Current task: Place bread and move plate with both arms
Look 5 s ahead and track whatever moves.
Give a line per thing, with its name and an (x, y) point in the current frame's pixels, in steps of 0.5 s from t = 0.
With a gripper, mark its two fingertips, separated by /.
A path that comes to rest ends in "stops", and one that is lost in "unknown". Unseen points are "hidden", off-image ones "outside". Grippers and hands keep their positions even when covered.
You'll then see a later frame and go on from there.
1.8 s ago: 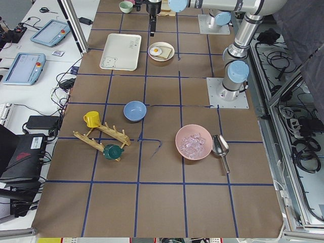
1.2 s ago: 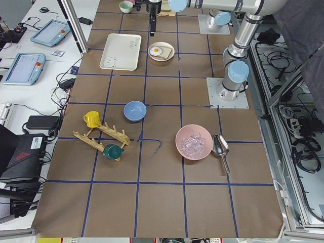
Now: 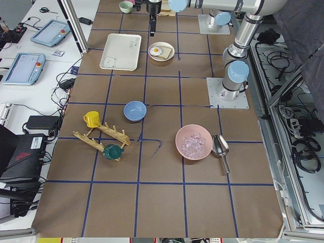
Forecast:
robot's right gripper: outside outside outside outside outside outside (157, 4)/outside (160, 11)/(161, 3) (161, 11)/(163, 5) (163, 11)/(164, 6) (163, 10)/(164, 8)

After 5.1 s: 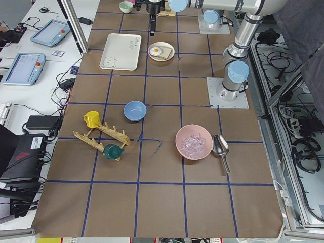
bread slice with brown crust: (164, 7) (164, 6) (164, 6) hidden hidden hidden (163, 44) (162, 45) (161, 46) (162, 48) (162, 50)
robot's right gripper: (163, 10)/(164, 8) (163, 7)/(163, 7) (162, 4)/(162, 4) (158, 1)/(158, 1) (153, 12)/(153, 12) (157, 33)/(158, 32) (160, 42)/(161, 42) (160, 44)/(160, 44) (160, 46)/(160, 46) (160, 48)/(161, 47) (156, 47)/(159, 43)

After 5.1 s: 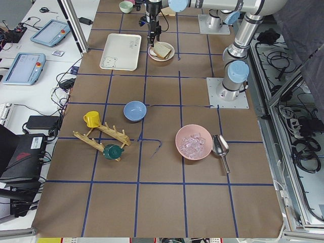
bread slice with brown crust: (161, 50) (161, 50) (161, 50) (161, 50) hidden hidden hidden hidden hidden hidden (150, 46)
round cream plate: (161, 52) (161, 52) (161, 52) (161, 52) (161, 52) (161, 52) (161, 52) (161, 52) (158, 50) (154, 48) (150, 47)
robot's left gripper: (152, 37)/(151, 27) (152, 37)/(151, 27) (155, 44)/(155, 34) (162, 58)/(162, 48) (160, 66)/(160, 56) (160, 68)/(159, 58) (160, 67)/(160, 58) (161, 65)/(161, 60) (161, 62)/(161, 62) (159, 59)/(159, 59) (150, 54)/(150, 54)
robot's right gripper: (154, 46)/(158, 42) (142, 23)/(145, 17) outside outside outside outside outside stops

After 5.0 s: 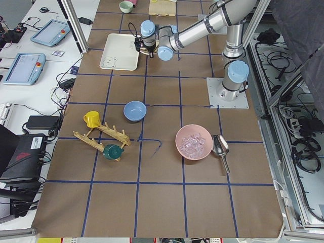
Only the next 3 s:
bread slice with brown crust: (150, 46) (141, 47) (133, 49) (124, 50) stops
round cream plate: (151, 47) (142, 48) (133, 50) (124, 51) stops
robot's left gripper: (151, 55)/(151, 54) (135, 54)/(135, 54) (124, 57)/(124, 57) (125, 61)/(125, 60) (125, 61)/(124, 53) (136, 47)/(135, 36) (152, 40)/(152, 29)

